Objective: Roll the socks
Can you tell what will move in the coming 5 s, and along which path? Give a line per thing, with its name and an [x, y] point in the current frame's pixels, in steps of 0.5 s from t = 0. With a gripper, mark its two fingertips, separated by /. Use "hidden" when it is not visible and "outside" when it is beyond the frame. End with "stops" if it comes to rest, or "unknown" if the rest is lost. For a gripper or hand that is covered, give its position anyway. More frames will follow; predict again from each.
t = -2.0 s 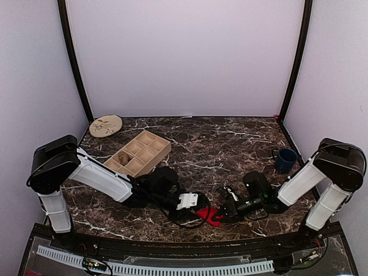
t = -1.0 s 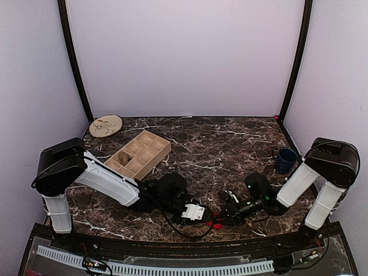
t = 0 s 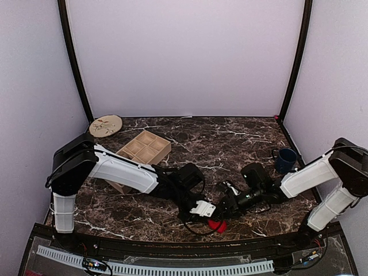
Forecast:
robot's right gripper: [212, 214]/[217, 216] [224, 209]/[230, 209] [227, 214]/[233, 212] [222, 229]/[230, 223] [218, 228]/[227, 221] [219, 226]/[227, 219] [222, 228]/[230, 222] [216, 231]/[226, 221] [217, 230]/[226, 220] [213, 227]/[222, 217] [213, 223]/[222, 213]

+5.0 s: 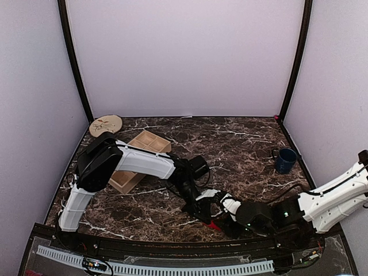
red sock: [213, 225] [202, 210] [184, 181] [155, 152] [135, 139] hidden hidden hidden hidden hidden hidden
robot's left gripper: [209, 222]/[208, 223] [197, 209]/[197, 210] [180, 172]/[180, 173] [149, 151]/[150, 153] [122, 141]/[124, 142] [113, 164]/[115, 164] [110, 175]/[112, 175] [112, 175]/[114, 175] [113, 171]/[115, 171] [114, 176]/[115, 176] [118, 178]/[120, 178]
robot's right gripper: [214, 221]/[223, 210] [228, 206]/[239, 198] [227, 202]/[239, 194] [216, 196]/[229, 188] [209, 195]/[221, 187] [206, 196]/[217, 187] [205, 198]/[216, 189] [205, 198]/[216, 189] [206, 197]/[217, 188] [209, 196]/[220, 187] [210, 196]/[220, 187]

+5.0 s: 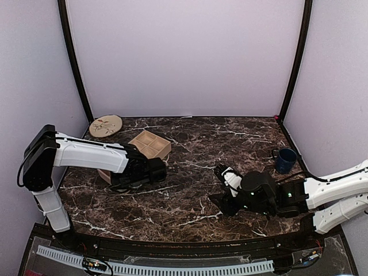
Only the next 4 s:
robot's left gripper: [119, 179]/[121, 179] [122, 180]/[124, 180] [122, 181]/[123, 180] [128, 182]/[130, 181] [126, 181]/[134, 180] [124, 181]/[134, 180] [123, 165]/[133, 163] [96, 134]/[110, 131] [76, 129]/[89, 127]
robot's right gripper: [210, 196]/[221, 187] [211, 196]/[222, 186] [210, 197]/[220, 187] [205, 194]/[216, 185] [203, 192]/[214, 183] [202, 193]/[213, 183] [203, 190]/[213, 180] [213, 158]/[226, 154] [227, 135]/[242, 134]

